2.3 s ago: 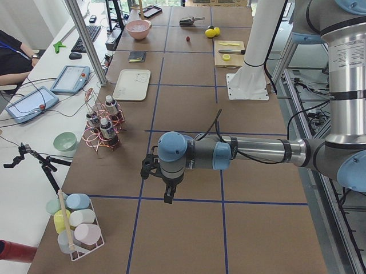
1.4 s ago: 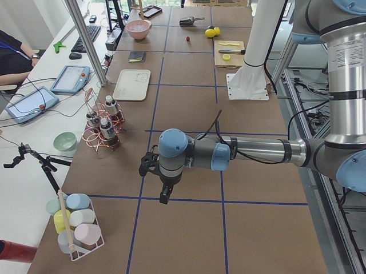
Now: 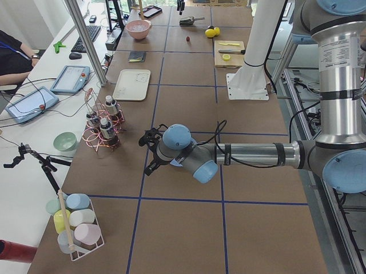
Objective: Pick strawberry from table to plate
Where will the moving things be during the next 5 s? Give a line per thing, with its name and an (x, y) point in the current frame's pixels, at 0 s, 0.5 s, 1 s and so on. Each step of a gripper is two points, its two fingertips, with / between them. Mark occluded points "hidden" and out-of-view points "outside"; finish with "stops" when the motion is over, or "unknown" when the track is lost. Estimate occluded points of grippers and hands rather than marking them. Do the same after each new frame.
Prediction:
blue plate: (181, 151) (181, 151) (182, 150) (183, 148) (183, 136) (181, 108) (179, 90) (181, 83) (185, 83) stops
robot's left gripper: (146, 171)/(161, 157) (160, 175)/(169, 161) (172, 172)/(175, 161) (177, 170)/(179, 160) (180, 158)/(180, 157) (175, 129)/(175, 128) (172, 100)/(172, 99) (180, 93)/(180, 92) (182, 94)/(182, 93) (182, 93)/(182, 93) (179, 96)/(181, 89)

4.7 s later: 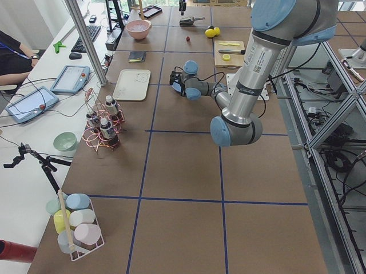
red strawberry: (188, 39) (188, 39) (188, 39) (188, 39) (188, 39) (188, 39) (188, 39) (188, 39) (185, 43) (182, 51) (182, 70)
robot's left gripper: (182, 94)/(182, 93) (174, 97)/(178, 87) (153, 117)/(162, 107) (136, 155)/(146, 142) (145, 188)/(154, 169) (156, 201)/(165, 181) (156, 201)/(165, 181) (157, 201)/(165, 181) (156, 201)/(165, 181) (156, 200)/(164, 180) (155, 198)/(164, 179)
robot's right gripper: (183, 19)/(181, 15) (181, 18)/(178, 14) (180, 14)/(177, 12) (181, 19)/(178, 16) (182, 24)/(180, 21) (185, 33)/(183, 28) (187, 41)/(185, 36) (188, 43)/(186, 39) (187, 43)/(186, 41) (181, 51)/(181, 49) (181, 69)/(182, 66)

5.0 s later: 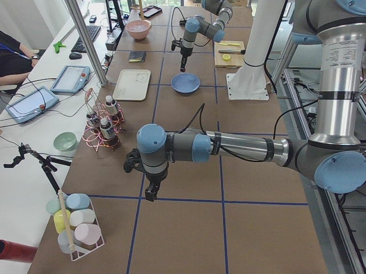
red strawberry: (182, 70) (184, 78) (185, 83) stops
robot's right gripper: (181, 69)/(182, 67) (183, 83)/(183, 80) (183, 86)/(184, 83) (182, 86)/(183, 83) (181, 86)/(182, 78) (168, 65)/(168, 58) (166, 32)/(164, 25) (179, 14)/(177, 8) (187, 8)/(187, 4) stops

